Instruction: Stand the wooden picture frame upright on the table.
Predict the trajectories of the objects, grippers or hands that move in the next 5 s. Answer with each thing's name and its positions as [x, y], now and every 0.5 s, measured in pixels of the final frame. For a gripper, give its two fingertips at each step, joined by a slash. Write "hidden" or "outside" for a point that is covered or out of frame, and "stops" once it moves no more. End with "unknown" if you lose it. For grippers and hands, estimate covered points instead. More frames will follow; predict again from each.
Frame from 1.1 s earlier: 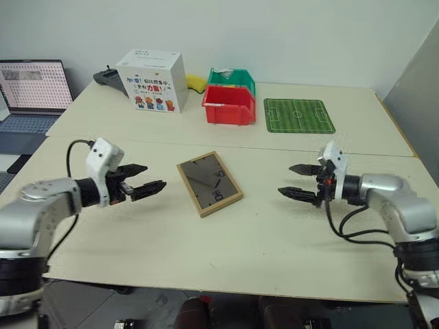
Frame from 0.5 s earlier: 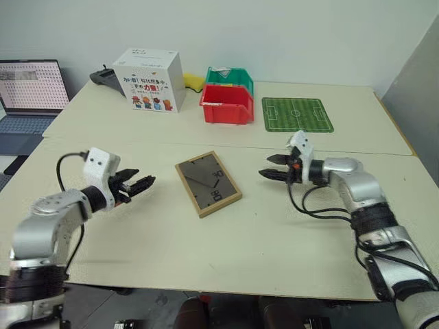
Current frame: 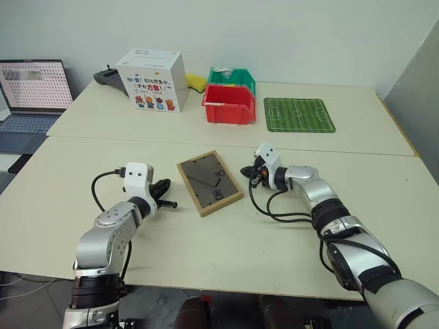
wooden picture frame: [210, 183] [222, 186] [231, 193] [237, 198] [242, 203] [237, 204] [231, 203] [226, 182] [222, 165] [223, 166] [227, 173]
left gripper: [170, 181]/[165, 184] [198, 184]/[194, 188] [208, 195]/[203, 198] [215, 208]/[209, 211] [222, 221]/[215, 223] [232, 220]/[226, 224] [238, 220]/[235, 224] [230, 202]/[228, 205] [226, 186]/[224, 189] stops
right gripper: [240, 171]/[243, 169] [244, 184]/[246, 183] [253, 192]/[255, 190] [259, 196]/[261, 195] [265, 199]/[267, 199] [258, 200]/[260, 199] [253, 199]/[255, 198] [256, 184]/[261, 176] [230, 170]/[241, 152] [219, 173]/[230, 152] [257, 175]/[267, 147]

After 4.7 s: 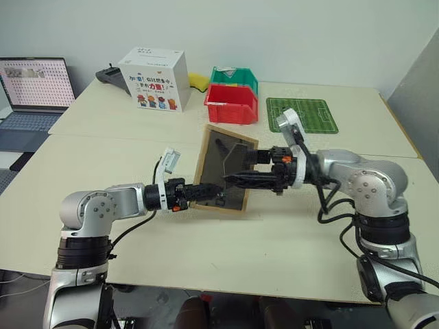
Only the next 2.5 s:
wooden picture frame: [224, 169] [228, 175] [235, 176] [241, 175] [236, 169] [231, 163]
left gripper: [224, 190]/[222, 193] [227, 190]/[225, 193] [234, 190]/[231, 193] [239, 188]/[237, 191] [216, 190]/[205, 184] [194, 193]/[172, 178]
right gripper: [223, 178]/[232, 158] [280, 173]/[290, 139] [267, 173]/[268, 148] [256, 167]/[250, 152] [246, 175]/[245, 164] [235, 183]/[239, 176]

